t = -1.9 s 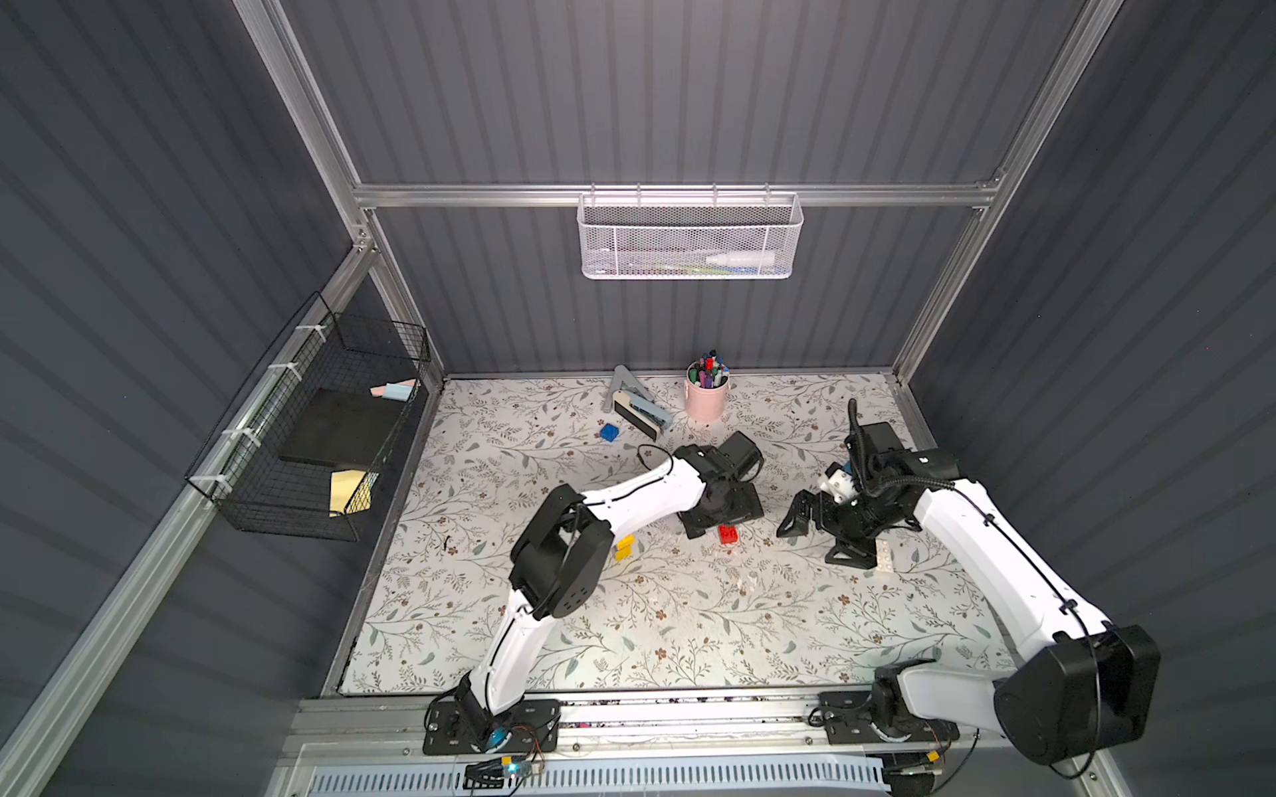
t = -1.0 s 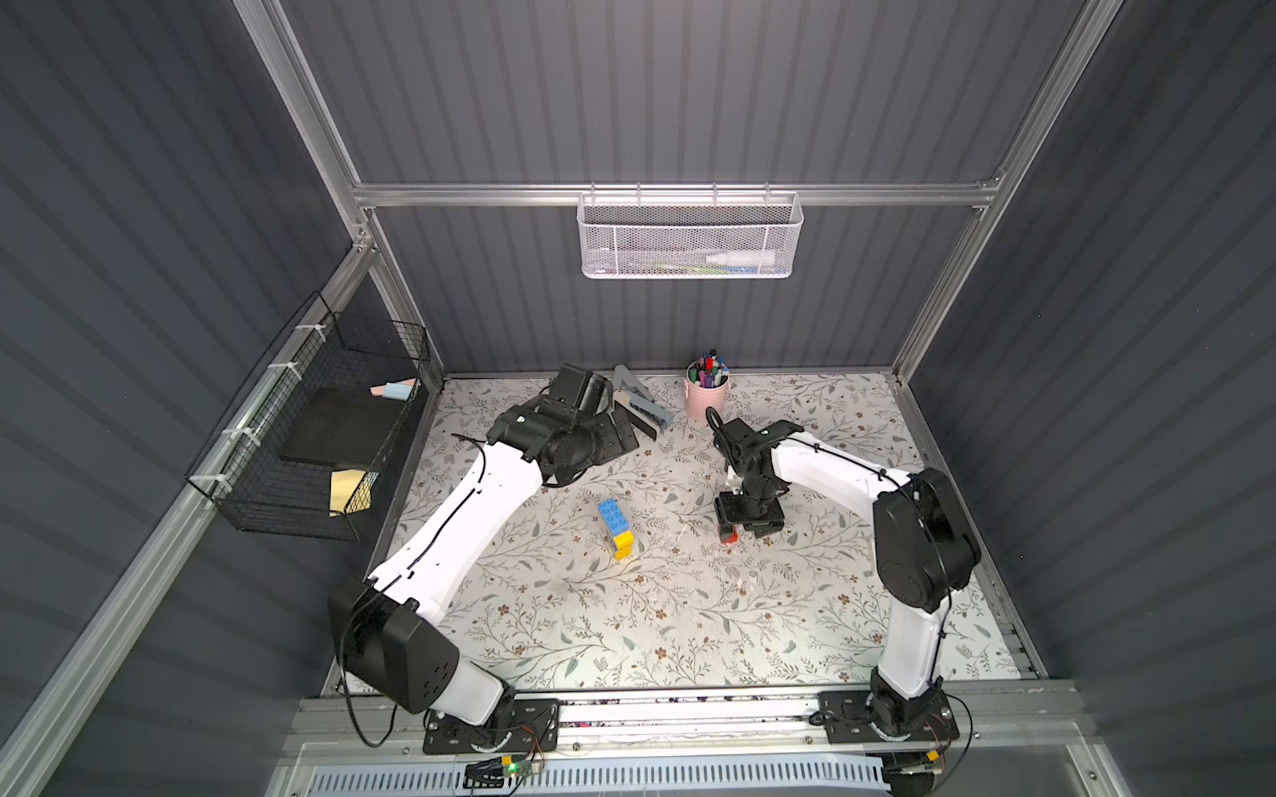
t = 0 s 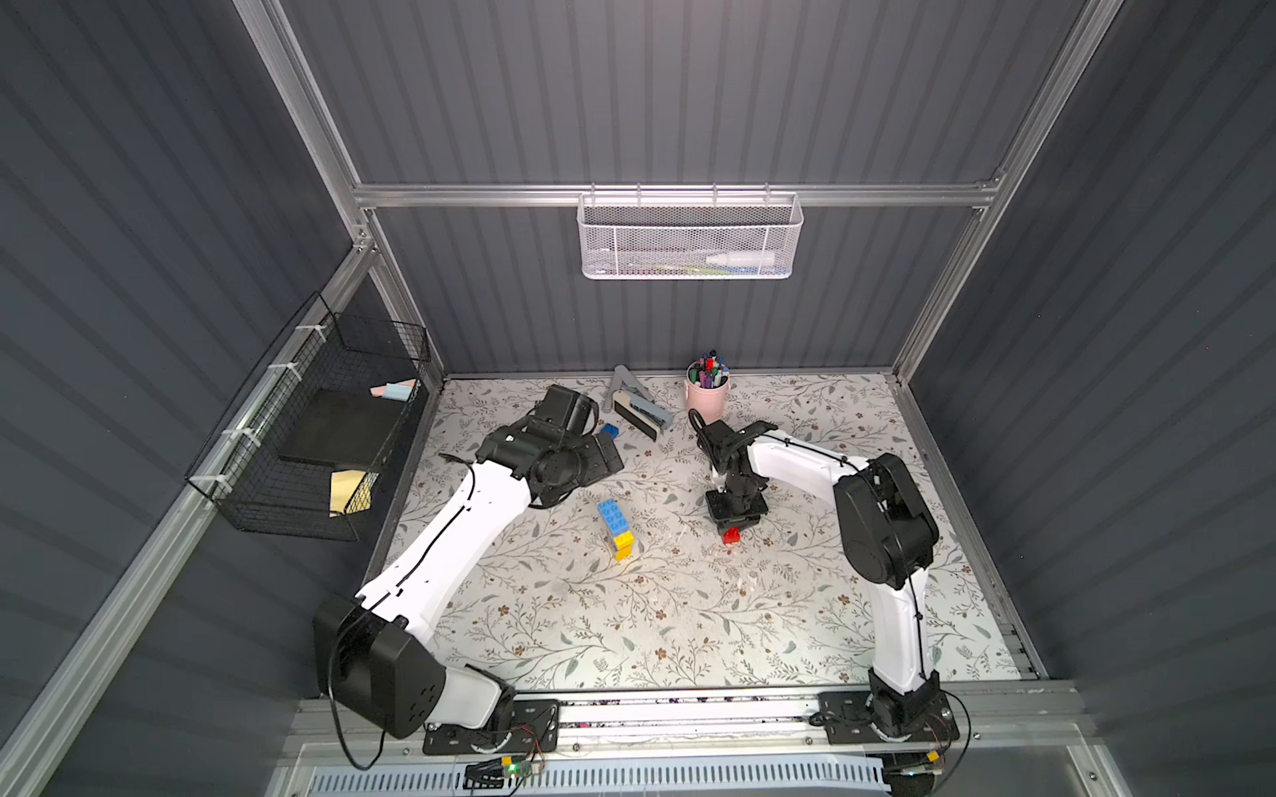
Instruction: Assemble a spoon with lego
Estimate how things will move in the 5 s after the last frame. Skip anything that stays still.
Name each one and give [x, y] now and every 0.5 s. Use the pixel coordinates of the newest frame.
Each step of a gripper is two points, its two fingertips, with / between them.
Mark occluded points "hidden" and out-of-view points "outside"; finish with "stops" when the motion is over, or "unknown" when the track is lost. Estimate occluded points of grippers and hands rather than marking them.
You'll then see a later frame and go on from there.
red lego brick: [732, 534] [669, 526] [640, 540] [632, 544] stops
robot's left gripper: [565, 483]/[613, 459] [556, 500]/[599, 471] [552, 518]/[592, 489] [553, 524]/[591, 496] [555, 522]/[593, 494] [558, 525]/[595, 499] stops
robot's right gripper: [721, 533]/[736, 530] [668, 508]/[684, 504] [628, 545]/[644, 540] [619, 542]/[634, 536] stops

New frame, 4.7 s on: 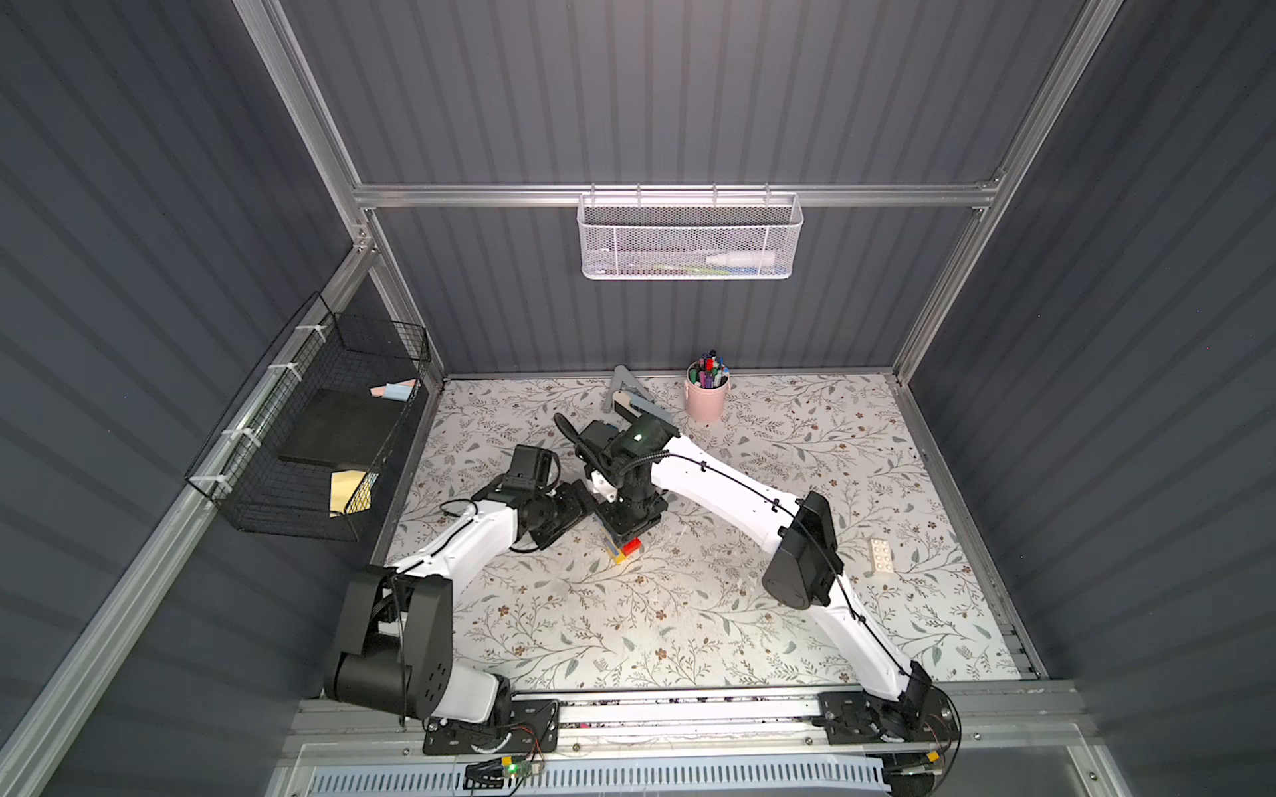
red lego brick: [630, 546] [635, 550] [640, 554] [637, 552] [634, 550] [633, 547] [639, 543] [662, 538] [709, 534] stops
long light blue lego brick: hidden hidden [620, 538] [618, 536] [616, 534] [615, 532] [616, 530] hidden hidden [697, 519] [696, 516]
yellow lego brick: [624, 554] [625, 557] [626, 560] [625, 559] [625, 558] [624, 558] [628, 556] [656, 547] [703, 543] stops
robot's right gripper: [617, 545]/[631, 536] [615, 544]/[631, 534] [596, 534]/[617, 521] [594, 522]/[625, 506] [605, 539]/[633, 525] [607, 550]/[630, 536] [616, 543]/[633, 533] [646, 533]/[661, 523] [691, 528]/[707, 521] [681, 529]/[712, 517] [741, 486]/[794, 488]

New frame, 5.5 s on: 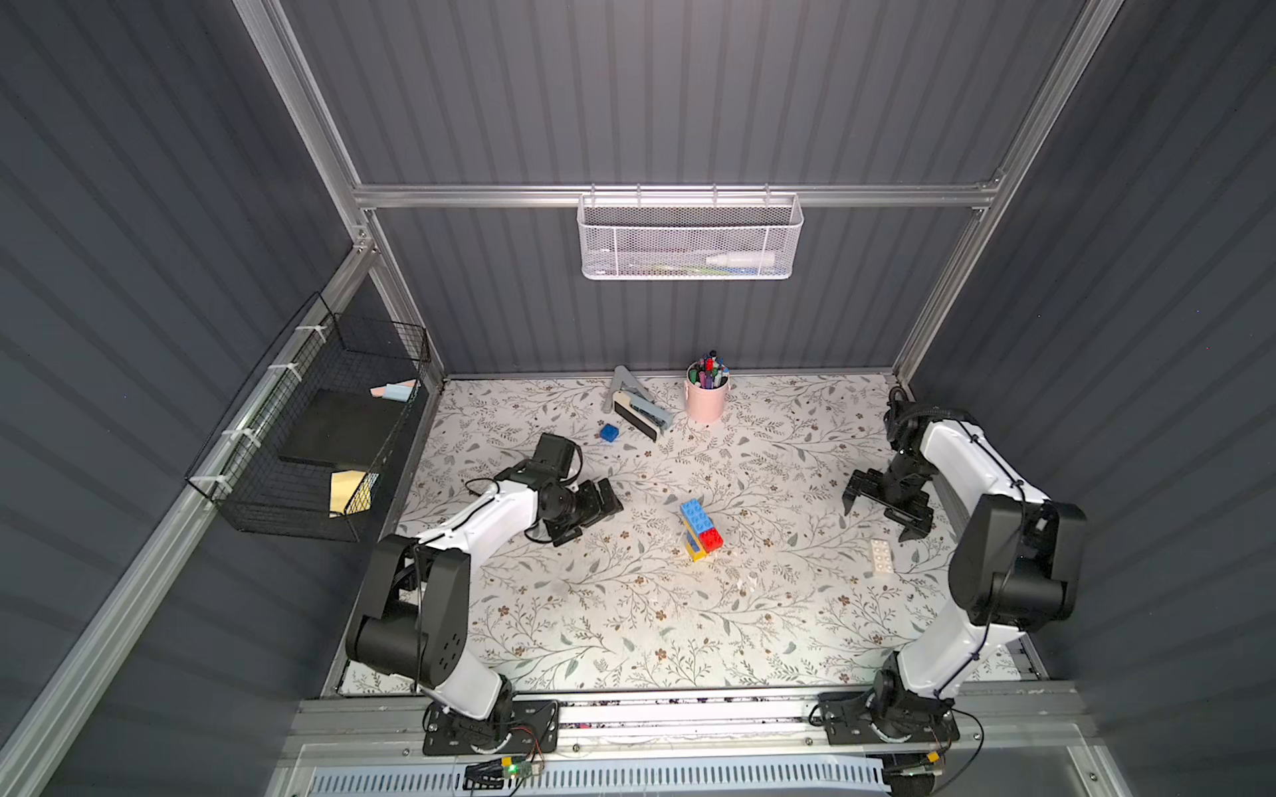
white lego brick: [881, 556] [881, 556] [868, 557] [851, 548] [800, 511] [708, 516] stops
robot's left gripper: [581, 529]/[620, 506] [581, 536]/[620, 512] [581, 536]/[620, 511] [581, 536]/[620, 512] [581, 540]/[620, 516] [578, 546]/[617, 522] [575, 549]/[615, 524] [575, 550]/[615, 525] stops
robot's right gripper: [847, 515]/[898, 540] [848, 529]/[894, 553] [838, 551]/[868, 568] [851, 552]/[867, 561] [772, 483]/[788, 483] [699, 526]/[713, 520] [697, 523]/[711, 516] [701, 530]/[714, 523] stops

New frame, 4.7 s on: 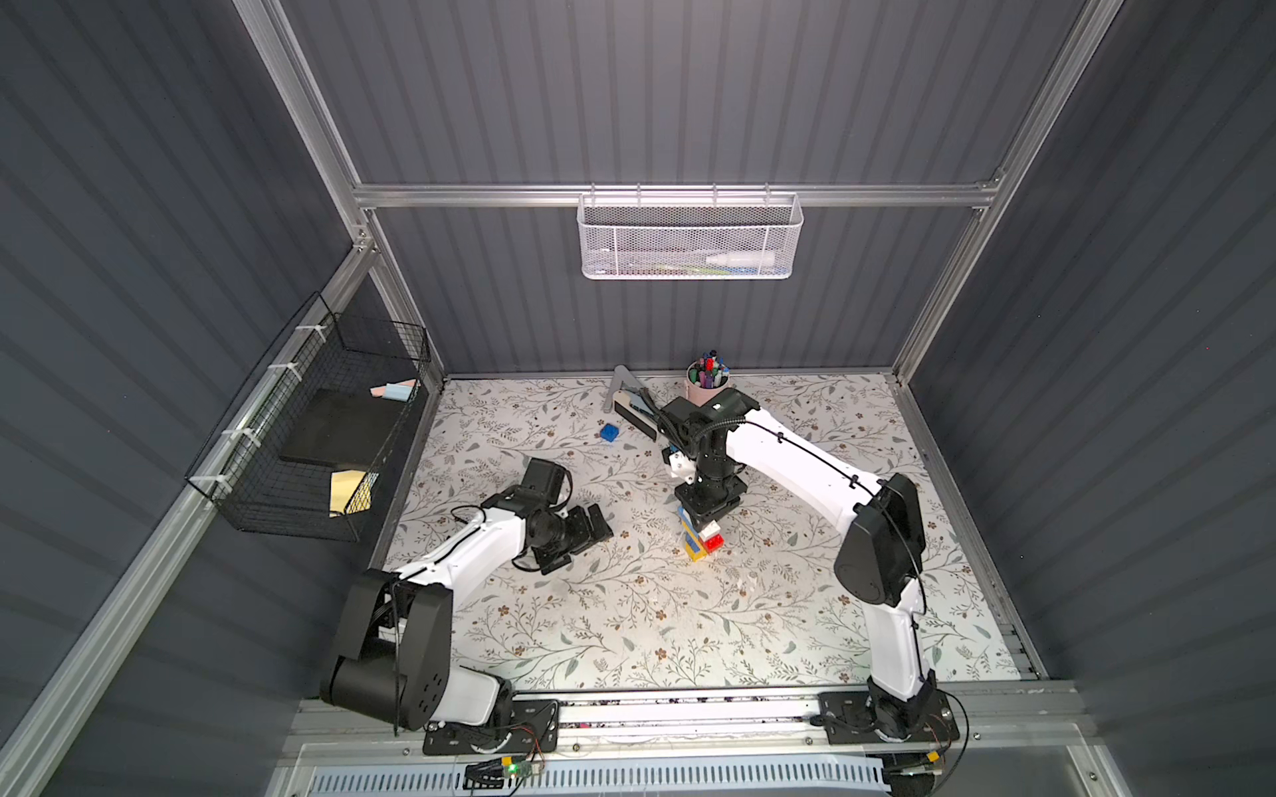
robot's left gripper: [572, 558]/[612, 533] [572, 558]/[612, 534] [572, 558]/[612, 534] [572, 556]/[613, 532] [574, 491]/[611, 464] [583, 421]/[616, 412] [587, 428]/[619, 426] [582, 443]/[616, 443] [583, 443]/[608, 445] stops
robot's right gripper: [697, 531]/[711, 523] [696, 530]/[709, 522] [693, 529]/[708, 520] [678, 526]/[702, 513] [673, 477]/[720, 462] [731, 462]/[779, 466] [731, 466]/[776, 472] [730, 474]/[775, 481] stops

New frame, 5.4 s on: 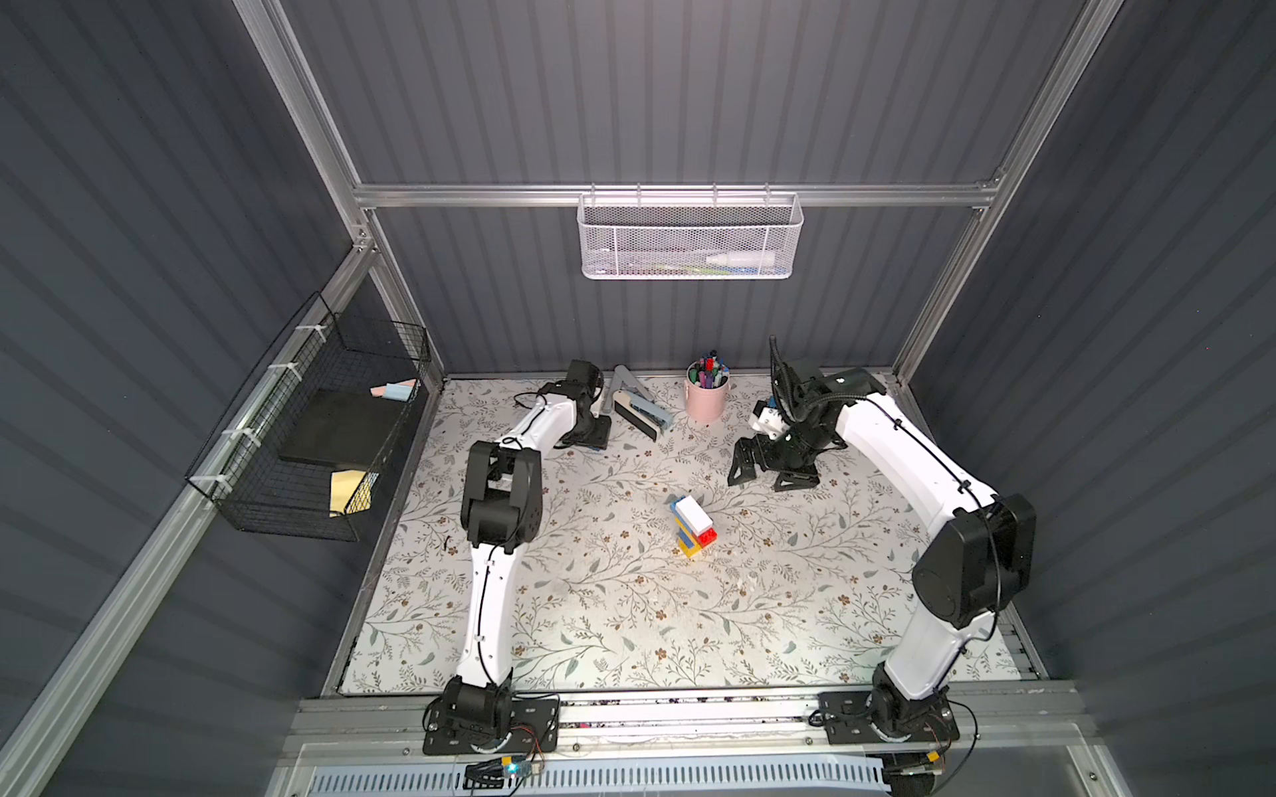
small dark blue lego brick: [594, 444] hidden hidden hidden hidden hidden hidden [642, 494] hidden [694, 512] hidden
robot's left gripper: [584, 438]/[605, 441] [588, 442]/[602, 444] [588, 442]/[602, 444] [593, 471]/[608, 473] [603, 510]/[626, 513] [604, 506]/[624, 509] [604, 499]/[619, 501] [628, 491]/[644, 494] [675, 485]/[694, 491] [693, 505]/[710, 513] [687, 501]/[704, 510]
robot's right gripper: [730, 483]/[774, 489] [730, 483]/[773, 489] [730, 485]/[773, 492] [730, 489]/[772, 496] [732, 490]/[774, 497] [734, 496]/[777, 503] [734, 497]/[776, 504] [737, 497]/[779, 505] [749, 494]/[791, 506] stops

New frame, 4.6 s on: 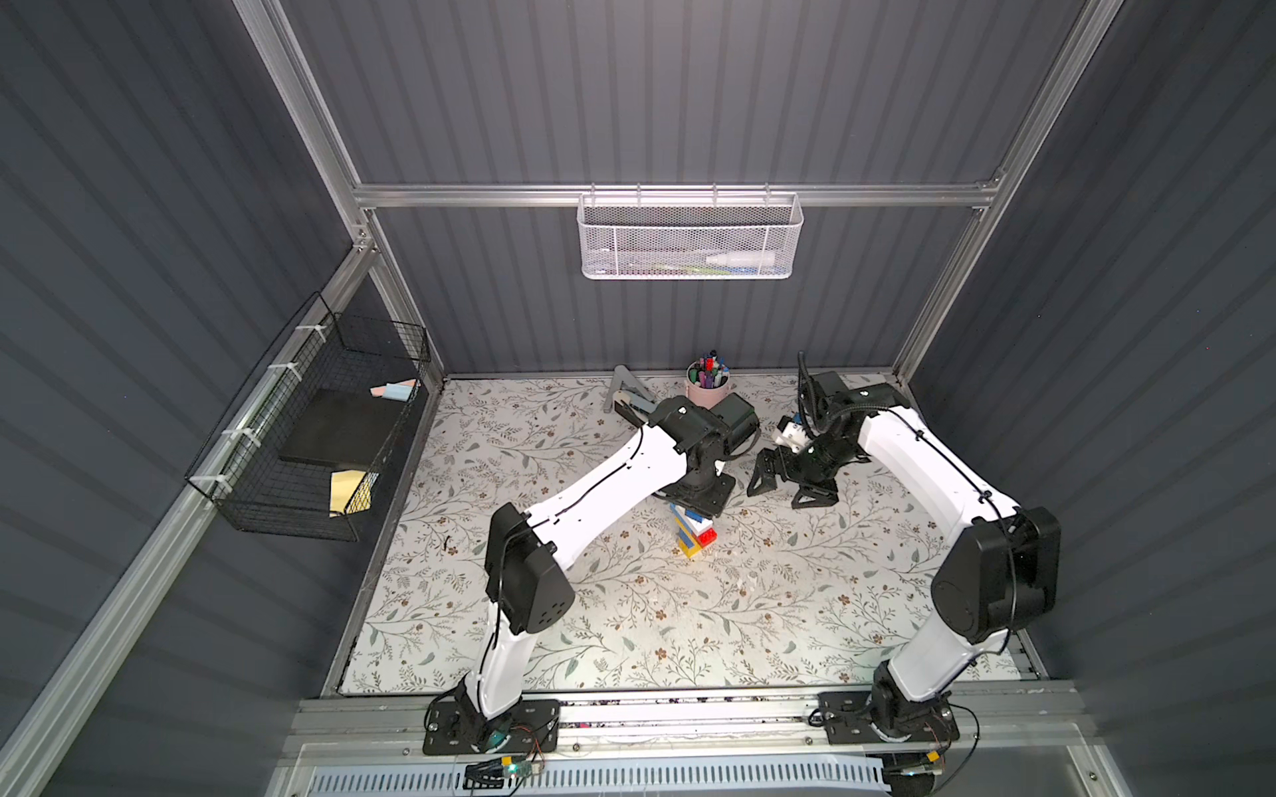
robot's left gripper: [691, 504]/[708, 512] [687, 502]/[704, 511] [688, 506]/[704, 516] [686, 504]/[701, 514] [687, 502]/[702, 512] [687, 503]/[702, 513] [686, 501]/[704, 512] [688, 486]/[716, 502] [632, 438]/[683, 447] [559, 442]/[612, 432] [552, 449]/[606, 438]
robot's right gripper: [749, 494]/[791, 506] [748, 497]/[790, 510] [748, 501]/[790, 514] [749, 507]/[790, 520] [749, 508]/[790, 521] [748, 508]/[789, 521] [748, 507]/[788, 521] [746, 502]/[786, 517] [719, 505]/[759, 514] [679, 524]/[718, 512] [680, 530]/[710, 515]

